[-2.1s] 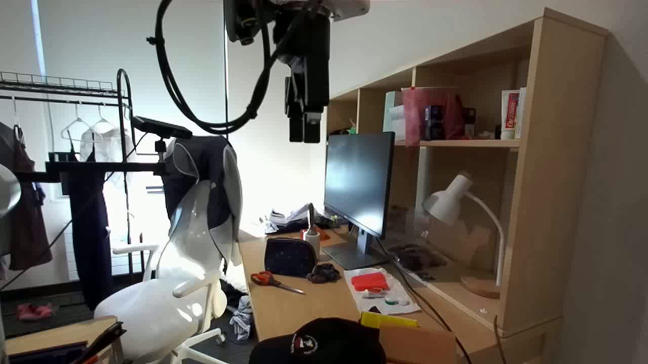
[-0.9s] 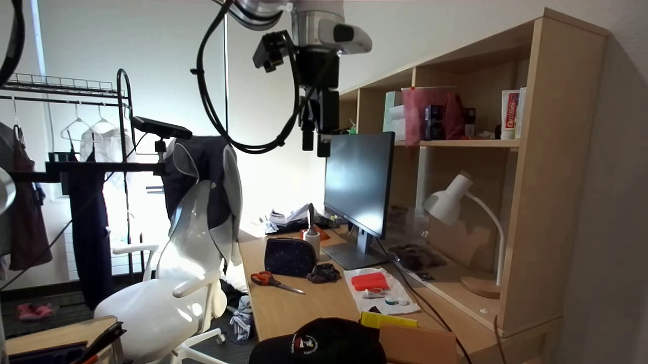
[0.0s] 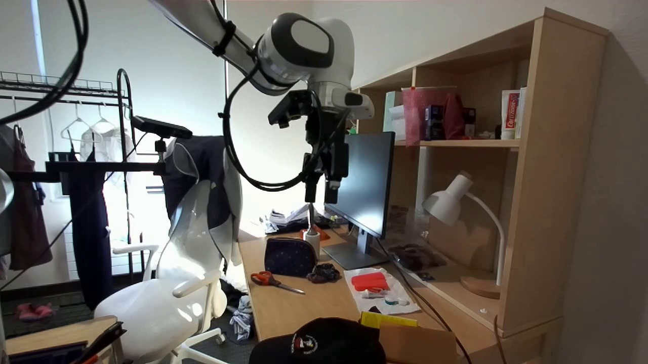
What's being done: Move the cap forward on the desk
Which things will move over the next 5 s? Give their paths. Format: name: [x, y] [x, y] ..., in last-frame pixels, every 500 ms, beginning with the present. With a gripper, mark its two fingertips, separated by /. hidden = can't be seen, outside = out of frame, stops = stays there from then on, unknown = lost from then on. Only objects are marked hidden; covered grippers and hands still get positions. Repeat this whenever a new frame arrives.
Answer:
black baseball cap: [324, 349] [324, 349] [324, 349] [324, 349] [324, 349] [324, 349] [326, 350] [334, 352] stops
gripper: [330, 203]/[312, 203] [326, 246]/[299, 244] [309, 290]/[279, 283] [311, 291]/[279, 286] [293, 307]/[259, 309] [277, 329]/[247, 328] [287, 343]/[261, 343] [295, 348]/[271, 350] [292, 351]/[276, 353] [290, 344]/[282, 345] [285, 333]/[283, 333]

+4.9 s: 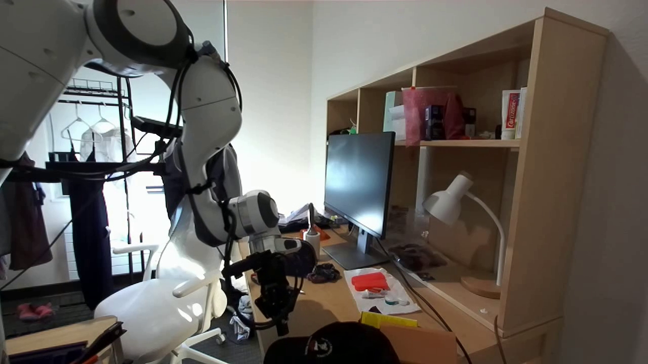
black baseball cap: [336, 352] [336, 352] [336, 352] [336, 352] [336, 352] [336, 352] [336, 352] [339, 353] [343, 355] [337, 353] [336, 338]
gripper: [286, 335]/[284, 335] [290, 324]/[279, 327] [289, 337]/[264, 346] [280, 332]/[251, 347] [280, 331]/[251, 347] [285, 337]/[259, 354] [294, 336]/[270, 356] [308, 342]/[285, 361] [308, 356]/outside [311, 347]/[307, 351] [314, 315]/[312, 317]

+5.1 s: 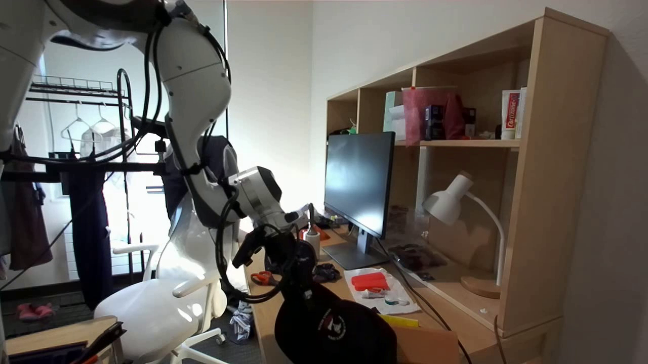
black baseball cap: [336, 336] [333, 309] [338, 297] [343, 285] [357, 268] [371, 245] [384, 217] [389, 215] [406, 201] [414, 204] [422, 218]
gripper: [313, 311]/[311, 313] [307, 283]/[306, 284] [302, 276]/[300, 277] [313, 263]/[311, 264] [346, 226]/[344, 228] [349, 216]/[347, 218] [365, 186]/[362, 188] [371, 182]/[368, 185] [393, 167]/[390, 168] [399, 168]/[396, 170] [405, 193]/[402, 194]

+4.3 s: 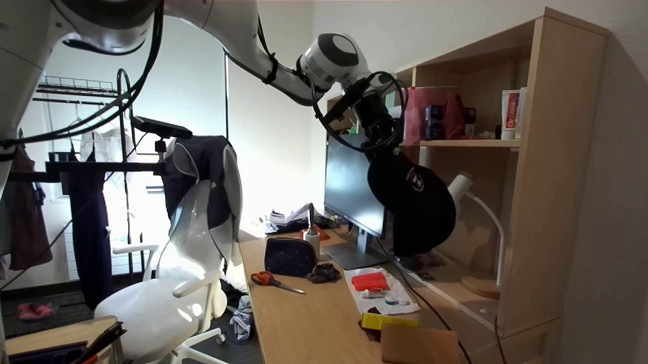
black baseball cap: [412, 199] [419, 213] [426, 228] [434, 241] [442, 255] [462, 265] [459, 278] [448, 300] [445, 305] stops
gripper: [399, 165]/[396, 167] [400, 186]/[397, 187] [417, 200]/[414, 201] [417, 208]/[414, 208] [428, 223]/[425, 223] [448, 230]/[445, 231] [441, 241]/[438, 243] [442, 237]/[431, 243] [435, 218]/[410, 225] [449, 191]/[415, 201] [452, 196]/[414, 205]

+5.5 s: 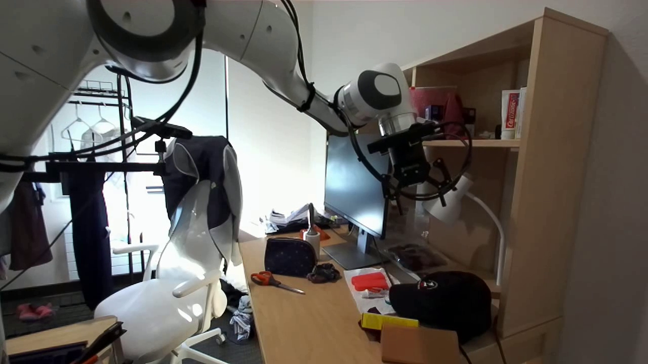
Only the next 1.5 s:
gripper: [443, 206]/[405, 215] [414, 213]/[378, 214] [355, 224]/[325, 217] [324, 222]/[298, 214]

